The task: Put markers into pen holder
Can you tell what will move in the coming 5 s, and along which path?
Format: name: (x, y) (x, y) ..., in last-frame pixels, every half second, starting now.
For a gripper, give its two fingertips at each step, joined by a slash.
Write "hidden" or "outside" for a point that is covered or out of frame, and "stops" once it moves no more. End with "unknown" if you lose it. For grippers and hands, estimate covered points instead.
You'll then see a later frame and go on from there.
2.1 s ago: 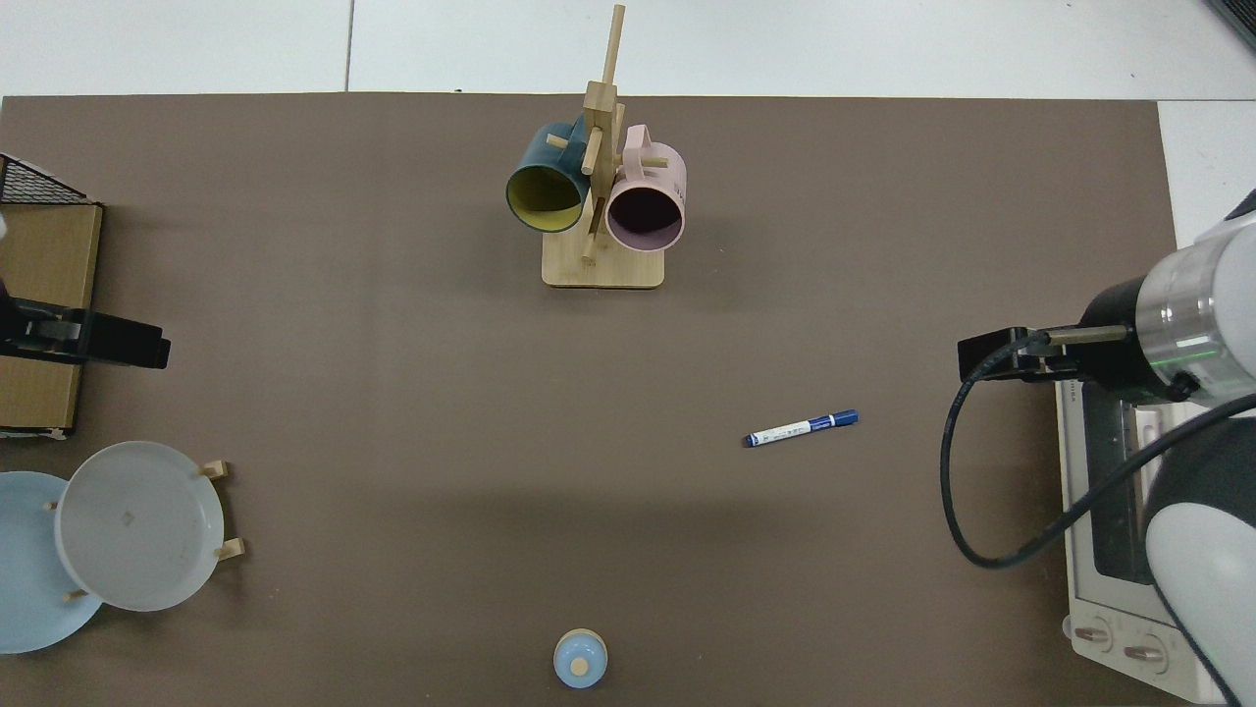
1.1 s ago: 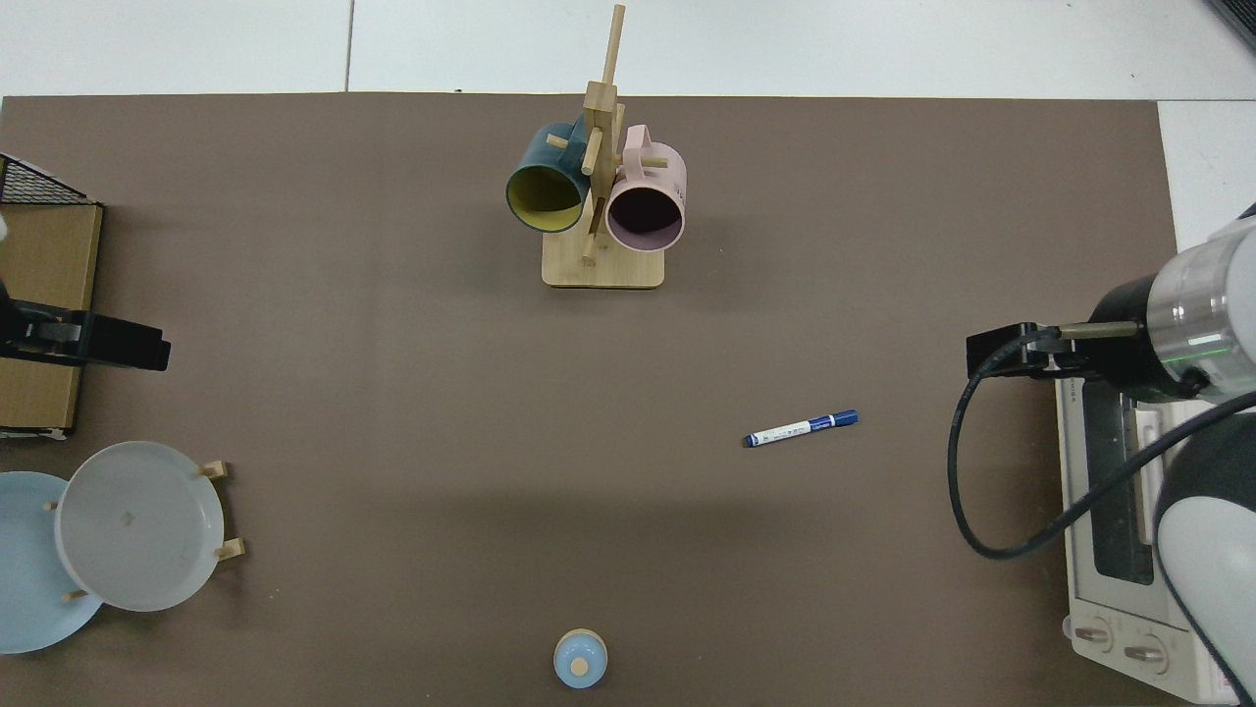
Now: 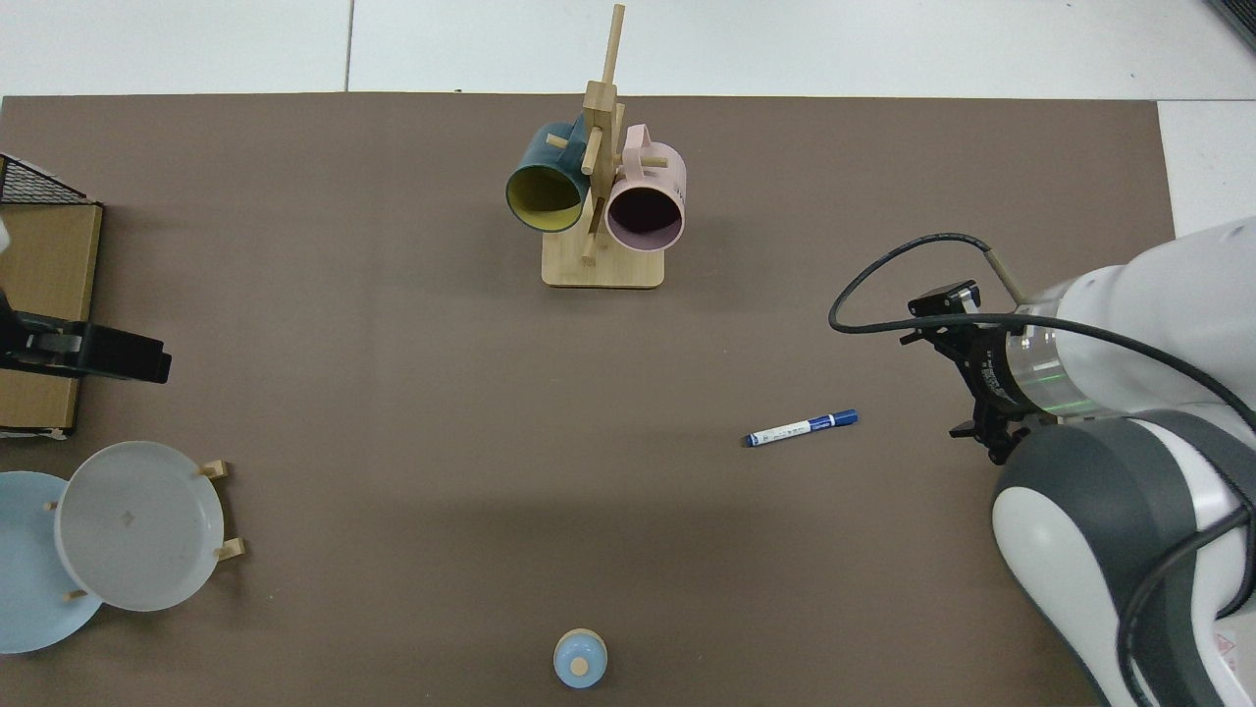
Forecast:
blue and white marker: (801, 428) (801, 428) (801, 428) (801, 428) (801, 428) (801, 428) (798, 422) (797, 413) (800, 407) (823, 401) (826, 411)
robot's left gripper: (161, 368)/(44, 357) (163, 382)/(48, 370) (176, 419)/(66, 403) stops
robot's right gripper: (967, 426)/(915, 342) (928, 422)/(895, 339) (894, 409)/(868, 332) (847, 427)/(829, 357) (834, 448)/(817, 381) (829, 445)/(814, 381) (822, 430)/(814, 398) (816, 419)/(813, 407) (828, 404)/(825, 391) (866, 400)/(861, 385) (849, 420)/(844, 403)

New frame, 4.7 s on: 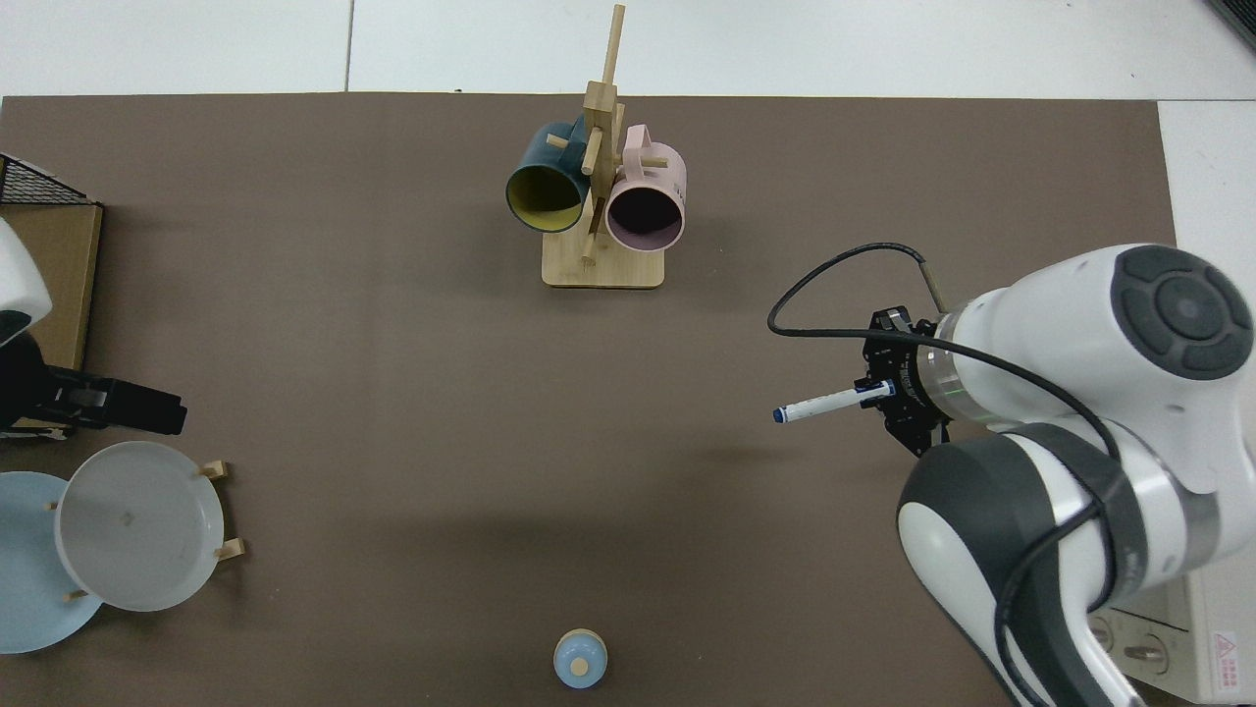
blue and white marker: (842, 399) (814, 421) (790, 440) (688, 480) (612, 497) (551, 480) hidden hidden hidden hidden hidden
robot's left gripper: (172, 422)/(63, 406) (170, 423)/(60, 408) (194, 427)/(86, 405) (345, 466)/(261, 397) (397, 457)/(351, 360) (472, 474)/(439, 383) (551, 494)/(519, 409) (561, 503)/(533, 428) (567, 511)/(541, 439) (568, 499)/(549, 446) (560, 471)/(553, 453)
robot's right gripper: (879, 404)/(874, 388) (840, 426)/(834, 409) (771, 449)/(765, 430) (699, 487)/(693, 469) (656, 495)/(649, 478) (601, 471)/(594, 453) (588, 459)/(582, 442) stops

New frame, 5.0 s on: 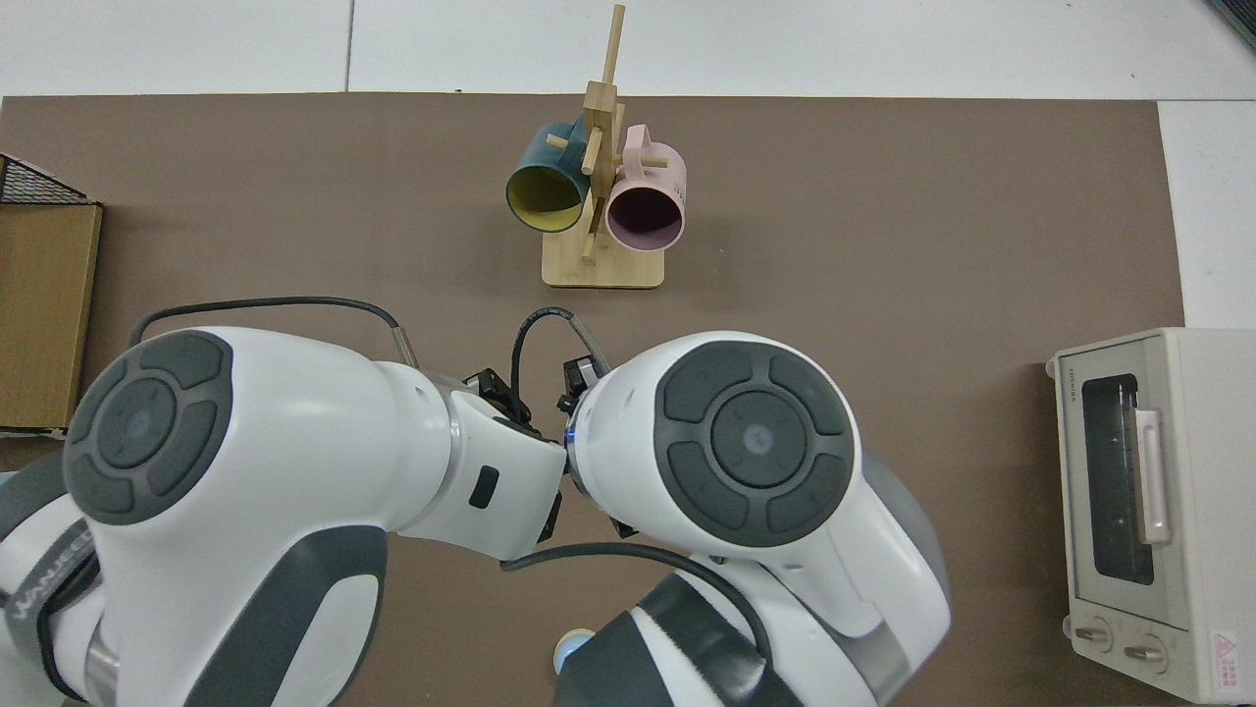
blue and white marker: hidden hidden hidden hidden (547, 425) (330, 346) (144, 325) (20, 286) hidden hidden hidden
robot's left gripper: (560, 471)/(553, 453) (560, 470)/(553, 453) (564, 473)/(557, 455) (562, 471)/(555, 454) (505, 436)/(496, 419) (333, 382)/(322, 367) (160, 370)/(145, 356) outside outside outside outside
robot's right gripper: (593, 455)/(587, 437) (594, 455)/(587, 435) (600, 475)/(574, 393) (632, 460)/(593, 361) (751, 411)/(690, 329) (864, 371)/(777, 320) (932, 362)/(831, 346) (958, 359)/(853, 359) (979, 370)/(872, 369) (1021, 362)/(915, 354) (1037, 363)/(932, 362)

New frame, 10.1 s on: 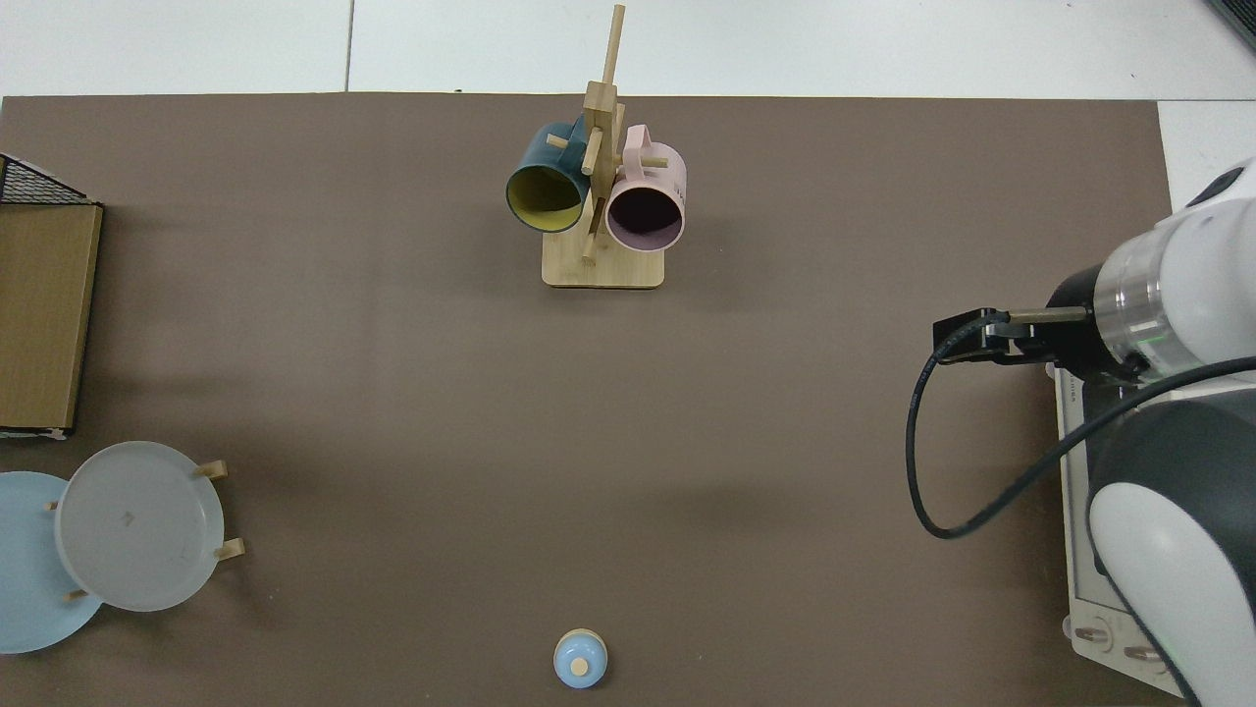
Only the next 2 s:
robot's left gripper: outside outside outside (149, 386)/(52, 336) (220, 399)/(114, 377)

